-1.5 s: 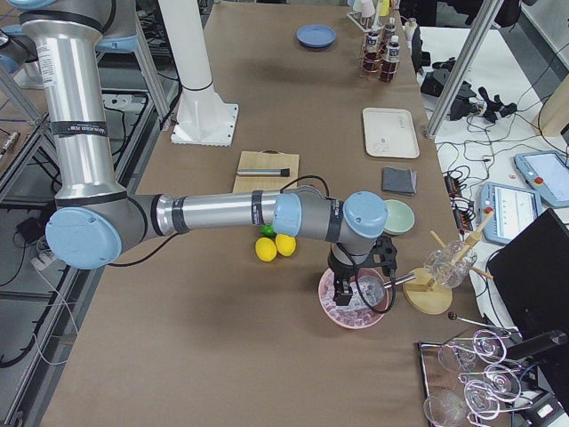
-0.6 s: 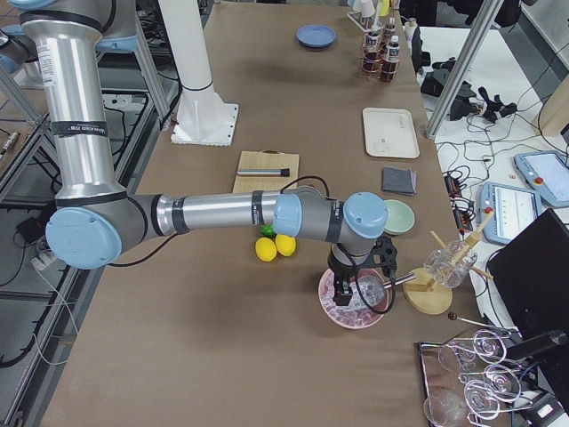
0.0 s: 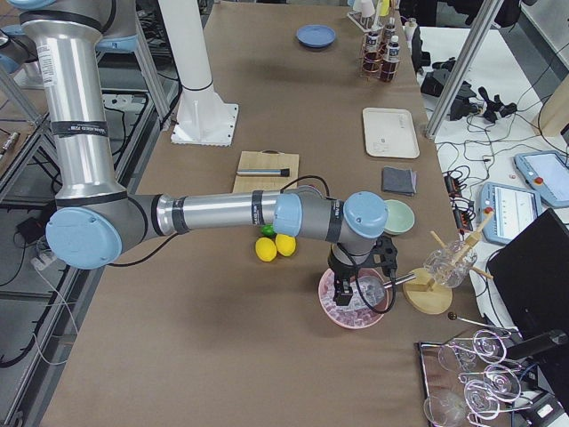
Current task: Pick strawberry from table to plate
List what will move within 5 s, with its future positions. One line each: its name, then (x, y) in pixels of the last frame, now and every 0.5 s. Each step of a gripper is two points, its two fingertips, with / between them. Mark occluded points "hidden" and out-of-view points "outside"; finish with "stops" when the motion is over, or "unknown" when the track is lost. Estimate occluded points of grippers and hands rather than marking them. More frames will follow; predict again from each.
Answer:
robot's left gripper: outside outside outside outside outside outside outside/(318, 1) outside/(315, 6) (317, 3)/(313, 10) (316, 6)/(314, 13) (317, 11)/(315, 17)
robot's right gripper: (334, 267)/(337, 299) (333, 267)/(337, 299) (333, 267)/(337, 299) (334, 266)/(337, 299) (337, 263)/(340, 296) (343, 258)/(346, 290) (352, 248)/(355, 279) (359, 228)/(362, 255) (361, 209)/(362, 234) (361, 196)/(362, 220) (357, 185)/(357, 208)

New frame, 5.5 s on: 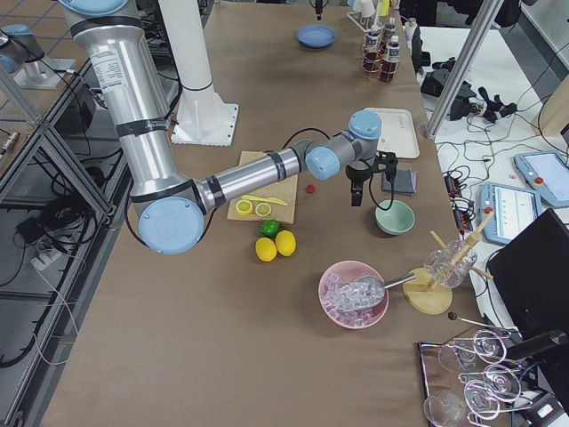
blue plate: (316, 36) (316, 36) (316, 36) (316, 36) (314, 36) (311, 37) (323, 36) (332, 41) (330, 62) (323, 85) (319, 93)
robot's left gripper: (319, 15)/(318, 21) (319, 17)/(317, 24) (316, 22)/(314, 28) (314, 24)/(312, 29) (312, 26)/(311, 30) (312, 30)/(312, 30) (320, 28)/(320, 28) (328, 30)/(328, 30) (324, 52)/(324, 52) (316, 76)/(316, 77) (311, 86)/(311, 87)
robot's right gripper: (355, 181)/(354, 204) (352, 176)/(350, 198) (350, 175)/(349, 197) (350, 174)/(349, 195) (349, 173)/(348, 195) (348, 172)/(347, 194) (348, 168)/(348, 189) (345, 165)/(345, 186) (338, 164)/(340, 184) (329, 165)/(331, 184) (319, 175)/(321, 193)

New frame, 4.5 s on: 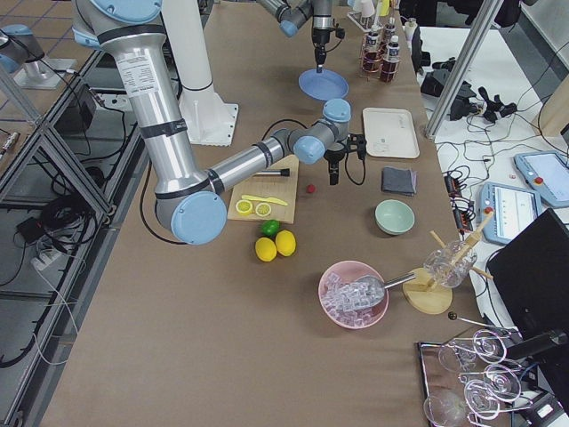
blue plate: (323, 85) (319, 92) (316, 100) (310, 108) (301, 117) (299, 120) stops
robot's left gripper: (316, 76)/(316, 76) (311, 86)/(312, 86) (307, 92)/(307, 93) (304, 97)/(304, 97) (296, 104)/(296, 104) (294, 104)/(295, 107) (297, 95)/(300, 100) (313, 78)/(314, 83) (336, 53)/(333, 60) (343, 36)/(339, 42) (343, 29)/(339, 36)
robot's right gripper: (330, 165)/(331, 184) (320, 175)/(321, 193) (315, 177)/(315, 195) (312, 178)/(312, 196) (312, 179)/(312, 196) (311, 184)/(312, 196) (315, 184)/(315, 190) (326, 162)/(326, 169) (326, 130)/(326, 136) (312, 119)/(312, 125) (301, 120)/(302, 125)

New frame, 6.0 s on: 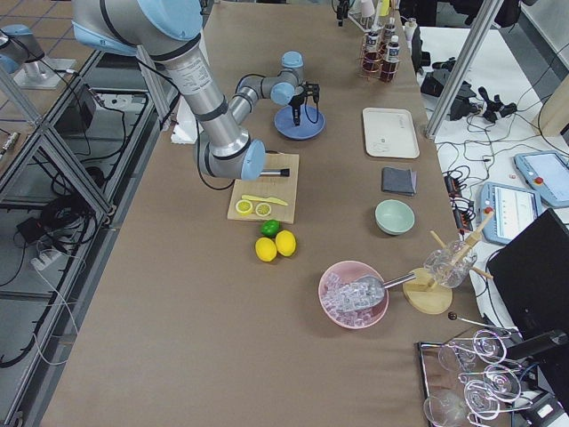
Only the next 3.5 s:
robot's left gripper: (343, 19)/(338, 27) (343, 19)/(338, 26) (344, 14)/(340, 21) outside outside outside stops
robot's right gripper: (298, 120)/(298, 125) (300, 112)/(300, 125) (315, 108)/(314, 122) (337, 160)/(341, 178) (338, 235)/(341, 262) (337, 287)/(339, 320) (336, 290)/(338, 324) (336, 291)/(337, 325)

